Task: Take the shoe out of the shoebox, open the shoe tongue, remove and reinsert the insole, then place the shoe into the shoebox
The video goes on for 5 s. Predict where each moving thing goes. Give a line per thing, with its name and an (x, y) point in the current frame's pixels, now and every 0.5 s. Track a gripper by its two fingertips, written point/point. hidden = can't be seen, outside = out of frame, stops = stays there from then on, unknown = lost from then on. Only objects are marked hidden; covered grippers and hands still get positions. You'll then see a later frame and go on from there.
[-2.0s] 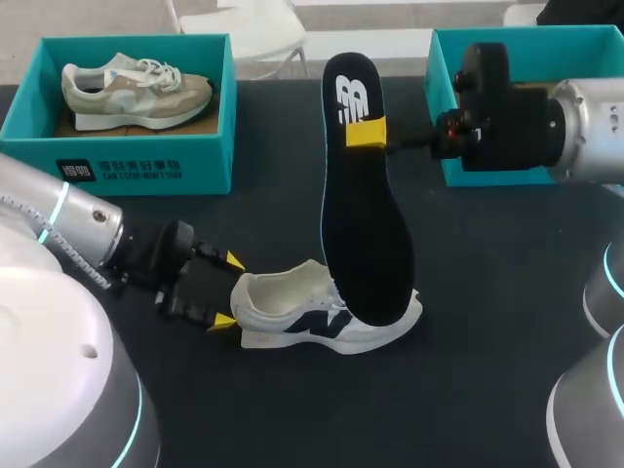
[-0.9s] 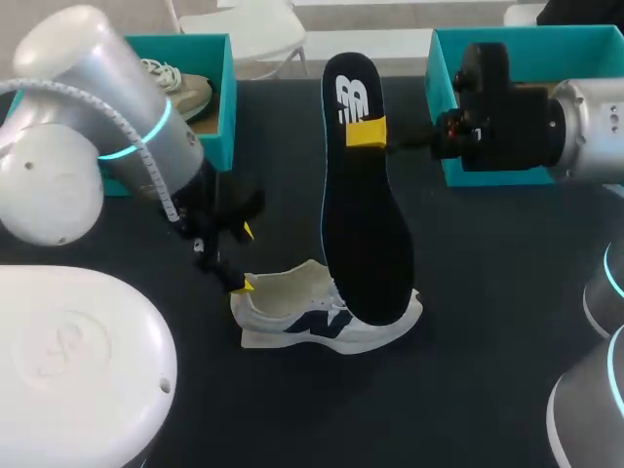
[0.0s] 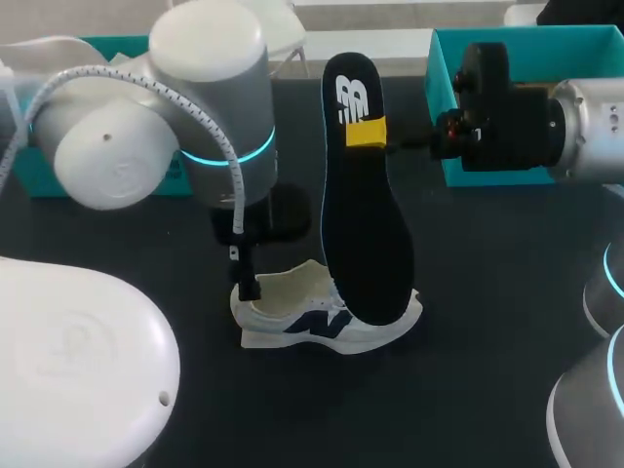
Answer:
white sneaker with black logo: (325, 310) (325, 310) (325, 310) (325, 310) (325, 310) (325, 310) (327, 311) (330, 302) (316, 303) (310, 291) (314, 269)
robot's left gripper: (250, 251)/(253, 301) (257, 235)/(259, 283) (291, 245)/(291, 289) (318, 265)/(320, 295) (312, 264)/(313, 292) (318, 278)/(319, 297) (322, 289)/(322, 290) (328, 279)/(327, 280) (321, 289)/(319, 289) (318, 281)/(316, 281) (325, 257)/(323, 256)

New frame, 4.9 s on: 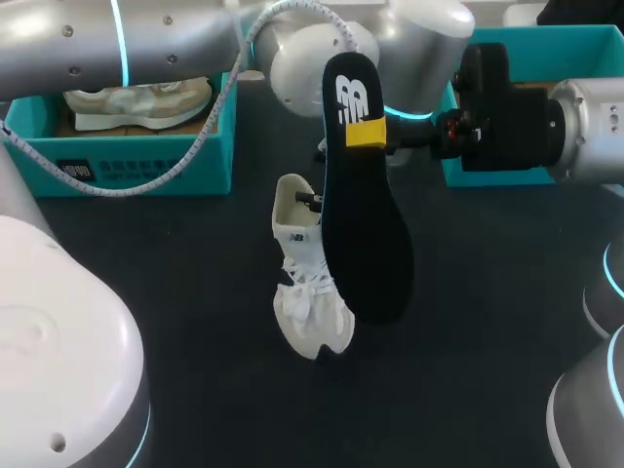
white sneaker with black logo: (312, 267) (322, 276) (327, 286) stops
black and blue insole: (363, 192) (363, 192) (363, 192) (363, 192) (363, 192) (363, 192) (363, 192) (371, 187) (384, 178) (389, 171) (385, 168)
robot's left gripper: (322, 259)/(319, 258) (340, 263)/(338, 263) (337, 279)/(335, 279) (362, 271)/(332, 270) (375, 215)/(323, 221) (358, 189)/(305, 200) (332, 177)/(284, 192) (321, 173)/(285, 198) (319, 157)/(294, 188) (316, 151)/(300, 185) (309, 146)/(302, 183)
robot's right gripper: (345, 141)/(345, 142) (345, 141)/(345, 142) (345, 141)/(345, 142) (345, 141)/(345, 142) (345, 141)/(345, 142) (345, 141)/(345, 142) (345, 141)/(345, 142) (345, 142)/(345, 142) (365, 123)/(364, 125) (377, 103)/(376, 105) (373, 117)/(373, 118)

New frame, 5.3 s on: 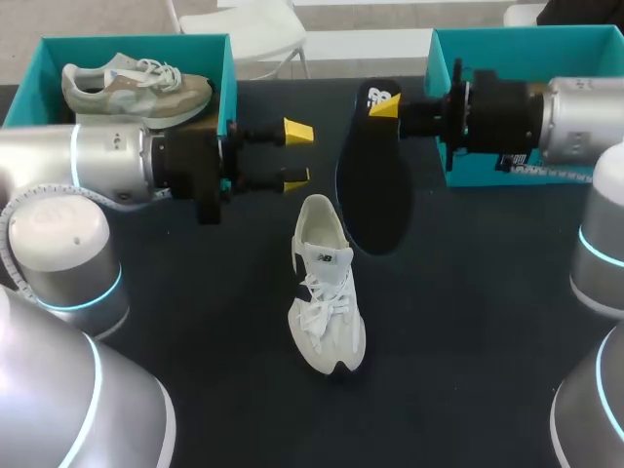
black and blue insole: (375, 169) (370, 169) (365, 170) (359, 170) (353, 170) (352, 172) (350, 169) (333, 164) (316, 162) (307, 164) (302, 166)
robot's left gripper: (312, 140)/(309, 177) (326, 141)/(326, 181) (333, 149)/(335, 191) (354, 149)/(355, 187) (359, 163)/(359, 172) (348, 162)/(348, 174) (348, 169)/(349, 171) (325, 161)/(325, 164) (307, 159)/(307, 162) (303, 160)/(303, 163) (295, 157)/(295, 161)
robot's right gripper: (369, 118)/(369, 119) (358, 121)/(358, 122) (357, 121)/(357, 123) (346, 122)/(346, 123) (343, 121)/(343, 123) (345, 122)/(345, 124) (342, 123)/(343, 133) (340, 103)/(346, 146) (380, 111)/(383, 156) (395, 115)/(397, 160) (395, 115)/(397, 159)

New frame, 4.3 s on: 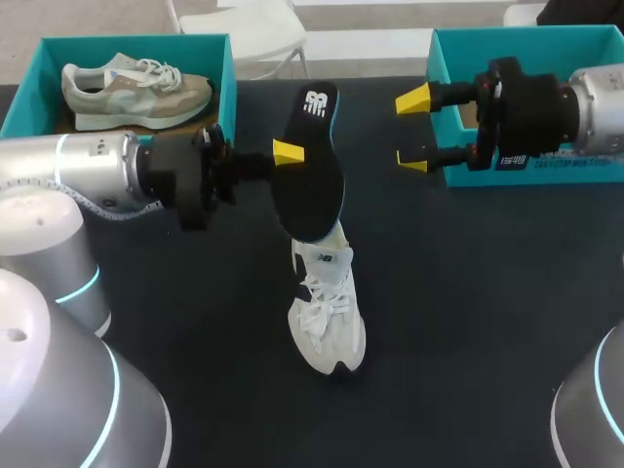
black and blue insole: (309, 163) (304, 165) (299, 167) (299, 158) (299, 150) (302, 135) (306, 141) (310, 153) (313, 165) (313, 180) (315, 180)
robot's left gripper: (303, 160)/(303, 163) (299, 158)/(300, 162) (292, 165)/(292, 169) (293, 163)/(293, 167) (291, 157)/(291, 161) (299, 138)/(299, 139) (297, 136)/(296, 136) (298, 141)/(298, 140) (305, 149)/(305, 146) (305, 162)/(305, 160) (307, 161)/(306, 158)
robot's right gripper: (396, 115)/(397, 159) (395, 115)/(397, 159) (395, 115)/(397, 159) (395, 115)/(397, 159) (395, 115)/(397, 159) (396, 114)/(397, 159) (396, 114)/(397, 159) (396, 114)/(397, 159) (385, 119)/(395, 163) (349, 115)/(382, 163) (340, 114)/(389, 157)

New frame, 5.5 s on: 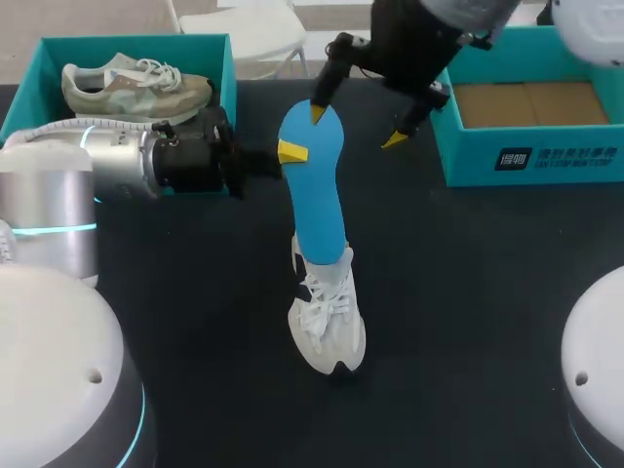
robot's right gripper: (316, 126)/(377, 145) (292, 130)/(358, 136) (287, 140)/(355, 137) (280, 139)/(347, 138) (299, 139)/(365, 148) (343, 138)/(401, 154) (360, 162)/(410, 187) (366, 154)/(398, 191) (365, 136)/(384, 175) (362, 126)/(372, 167) (362, 125)/(373, 166)

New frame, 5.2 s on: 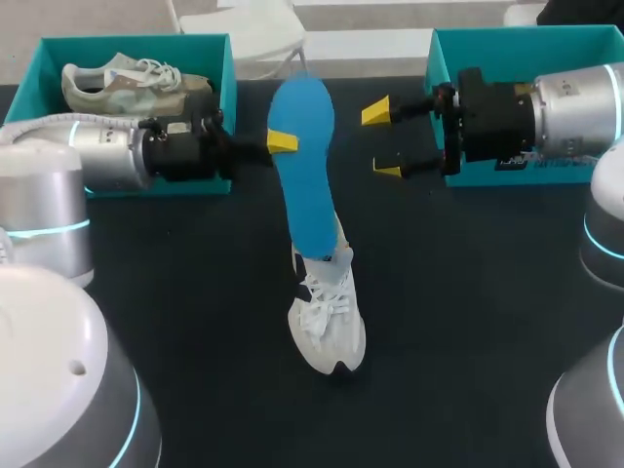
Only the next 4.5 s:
black and blue insole: (305, 164) (288, 119) (278, 93) (274, 81) (272, 76) (273, 88) (274, 111) (275, 121) (276, 123) (280, 126)
robot's left gripper: (297, 149)/(296, 147) (283, 114)/(283, 114) (272, 97)/(272, 98) (268, 91)/(268, 94) (268, 90)/(269, 93) (269, 95)/(270, 99) (268, 113)/(268, 116) (268, 122)/(268, 125) (267, 119)/(266, 122) (285, 125)/(285, 128)
robot's right gripper: (362, 125)/(373, 166) (362, 125)/(372, 166) (362, 125)/(373, 166) (361, 125)/(372, 166) (361, 124)/(372, 165) (362, 124)/(372, 165) (361, 124)/(372, 165) (361, 124)/(372, 165) (361, 124)/(372, 165) (347, 128)/(358, 169)

